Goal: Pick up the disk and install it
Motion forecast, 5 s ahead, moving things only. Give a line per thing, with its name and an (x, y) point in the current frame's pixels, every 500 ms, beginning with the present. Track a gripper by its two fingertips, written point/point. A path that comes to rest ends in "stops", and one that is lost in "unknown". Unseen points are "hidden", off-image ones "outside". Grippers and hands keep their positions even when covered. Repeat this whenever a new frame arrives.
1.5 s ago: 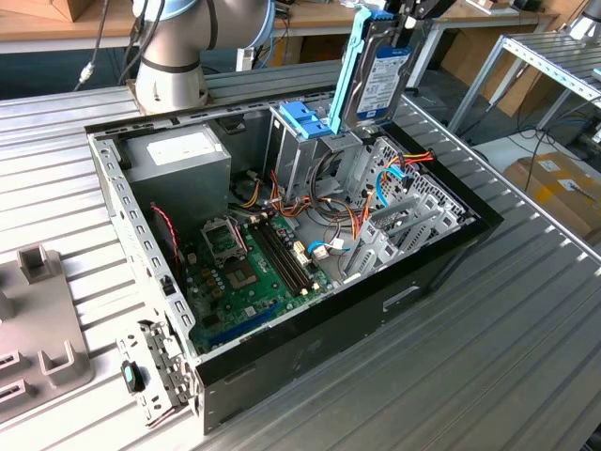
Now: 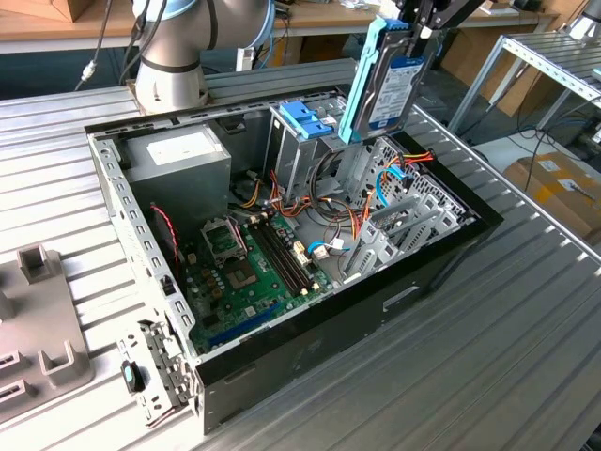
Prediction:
hard disk in blue caddy: (388, 81) (393, 84) (397, 88) (402, 92) (407, 95) (410, 98) (413, 100) (415, 103) (417, 104) (417, 104) (421, 108)
black two-finger gripper: (405, 38)/(416, 49) (410, 41)/(422, 53) (415, 44)/(427, 56) (421, 48)/(433, 60) (426, 51)/(438, 64) (430, 54)/(442, 67) (433, 56)/(446, 70) (437, 59)/(450, 73) (439, 60)/(452, 74) (439, 60)/(452, 74) (443, 63)/(456, 78)

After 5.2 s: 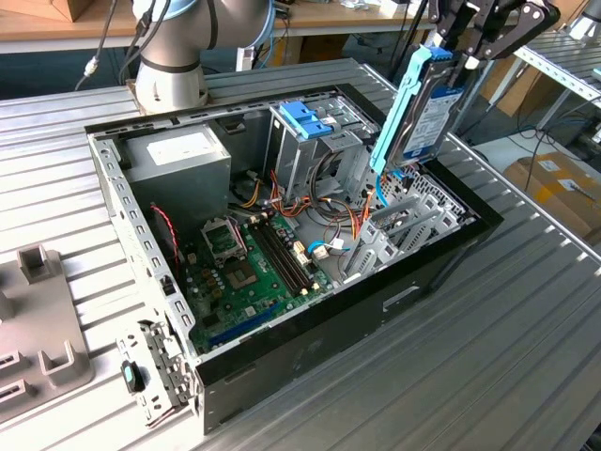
hard disk in blue caddy: (423, 109) (425, 112) (428, 115) (429, 117) (430, 119) (431, 121) (435, 124) (438, 126) stops
black two-finger gripper: (444, 65)/(458, 80) (448, 68)/(462, 83) (451, 71)/(465, 86) (453, 74)/(466, 89) (454, 76)/(467, 91) (455, 77)/(468, 92) (459, 81)/(472, 96) (462, 83)/(476, 99) stops

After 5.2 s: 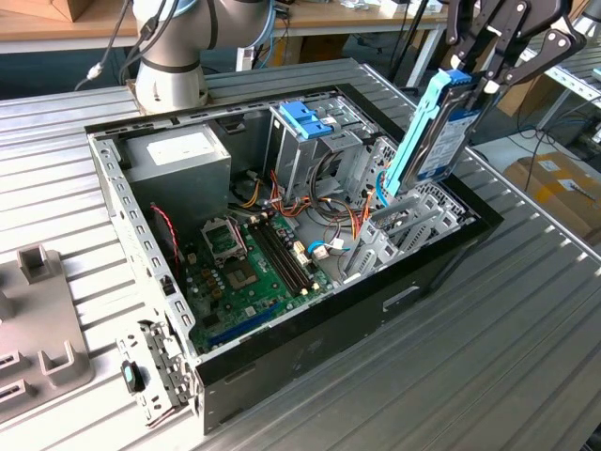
hard disk in blue caddy: (439, 131) (439, 132) (438, 133) (437, 134) (436, 135) (436, 136) (435, 138) (435, 139) (438, 142) (441, 145) (444, 148)
black two-finger gripper: (463, 87)/(476, 103) (462, 89)/(476, 105) (462, 90)/(475, 106) (461, 91)/(474, 107) (460, 92)/(474, 108) (459, 93)/(473, 109) (458, 95)/(472, 111) (457, 96)/(471, 112) (462, 100)/(475, 116) (466, 104)/(479, 120) (468, 107)/(481, 123)

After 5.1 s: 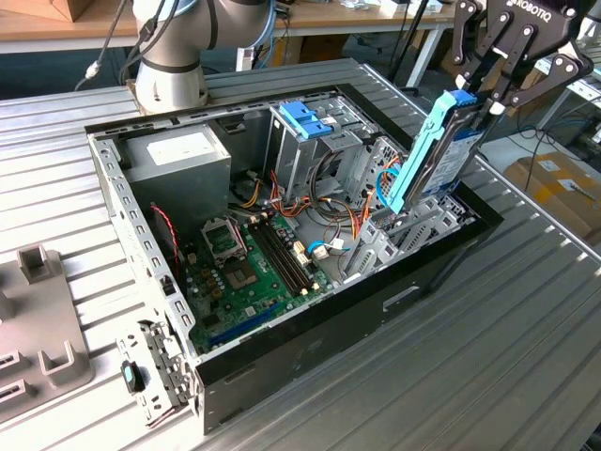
hard disk in blue caddy: (444, 148) (442, 149) (439, 150) (439, 151) (437, 153) (436, 155) (434, 158) (431, 159) (428, 160) stops
black two-finger gripper: (469, 108)/(482, 124) (466, 109)/(479, 125) (464, 109)/(477, 126) (463, 110)/(476, 127) (461, 112)/(474, 129) (459, 115)/(472, 131) (457, 118)/(470, 134) (454, 119)/(466, 135) (451, 121)/(463, 137) (450, 123)/(462, 139) (448, 125)/(461, 141)

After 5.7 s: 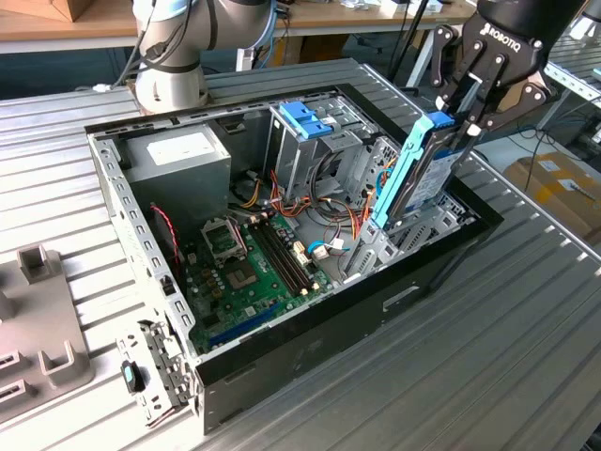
hard disk in blue caddy: (424, 167) (423, 170) (421, 173) (420, 176) (417, 180) (414, 186) (410, 192) (407, 198) (404, 203) (401, 209) (398, 214)
black two-finger gripper: (447, 129)/(460, 145) (445, 132)/(458, 148) (443, 135)/(456, 152) (441, 139)/(453, 155) (438, 144)/(450, 161) (434, 151)/(446, 167) (430, 158)/(442, 174) (426, 165)/(437, 181) (422, 172)/(433, 187) (419, 178)/(430, 193) (416, 184)/(426, 199)

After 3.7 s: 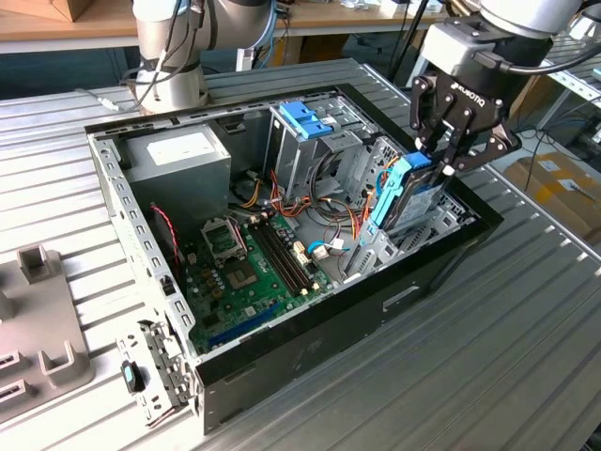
hard disk in blue caddy: (406, 200) (403, 205) (399, 211) (396, 216) (394, 221) (391, 224) (390, 227) (387, 233) (383, 239) (380, 244) (380, 244)
black two-finger gripper: (424, 168)/(436, 183) (421, 174)/(432, 189) (418, 181)/(428, 196) (414, 187)/(424, 202) (411, 193)/(421, 207) (408, 197)/(419, 211) (407, 200)/(417, 214) (403, 196)/(418, 215) (398, 193)/(419, 216) (394, 189)/(420, 217) (395, 189)/(420, 217)

